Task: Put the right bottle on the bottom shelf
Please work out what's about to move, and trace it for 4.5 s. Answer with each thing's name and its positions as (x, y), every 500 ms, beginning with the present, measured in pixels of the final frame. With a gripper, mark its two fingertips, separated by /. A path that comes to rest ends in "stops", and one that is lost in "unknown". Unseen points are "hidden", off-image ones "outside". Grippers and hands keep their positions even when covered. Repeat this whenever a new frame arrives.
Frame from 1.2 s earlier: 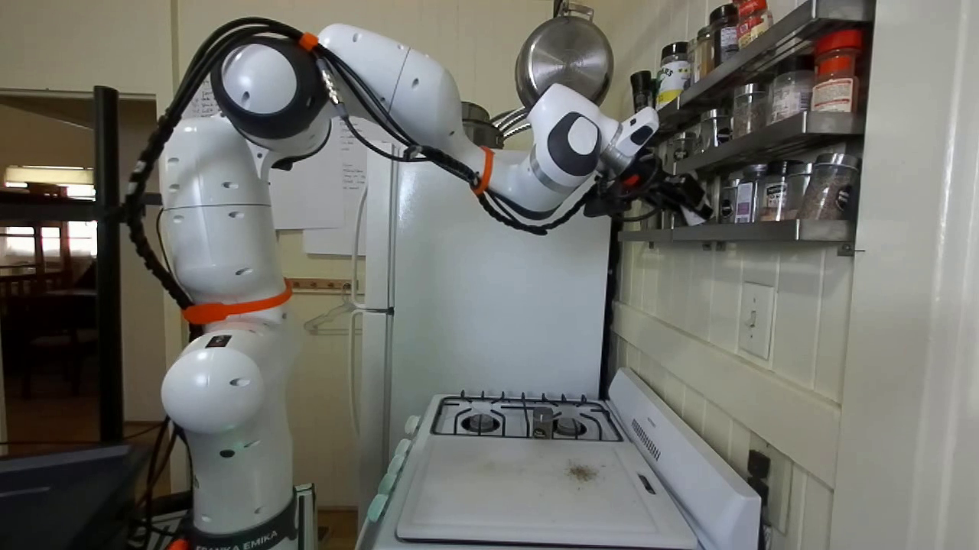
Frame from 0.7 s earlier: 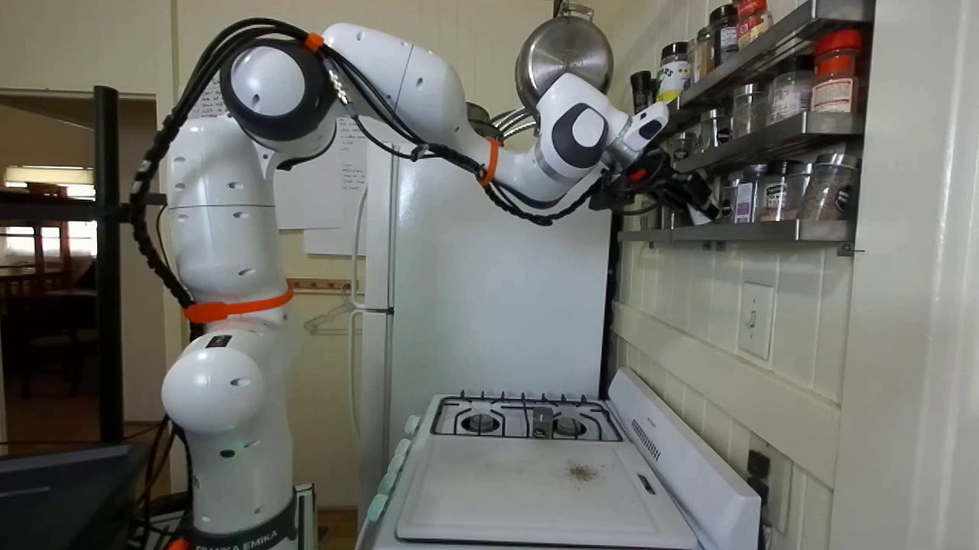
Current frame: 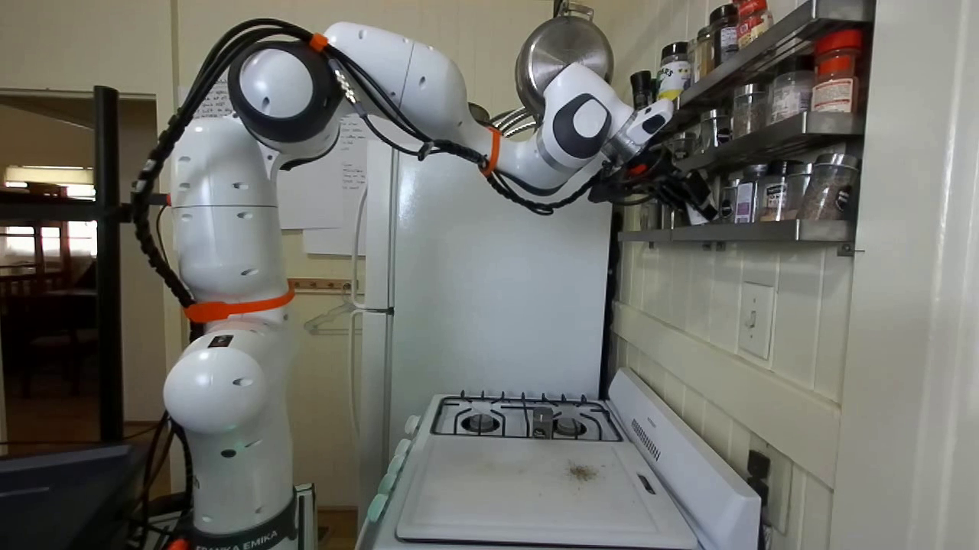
gripper: (712, 217)/(698, 218) (711, 218)/(698, 219) (712, 218)/(699, 219) (709, 219)/(696, 219) (712, 223)/(690, 223) (710, 223)/(682, 224) (708, 220)/(681, 221) (703, 216)/(678, 220) (685, 216)/(664, 221) (668, 210)/(650, 216)

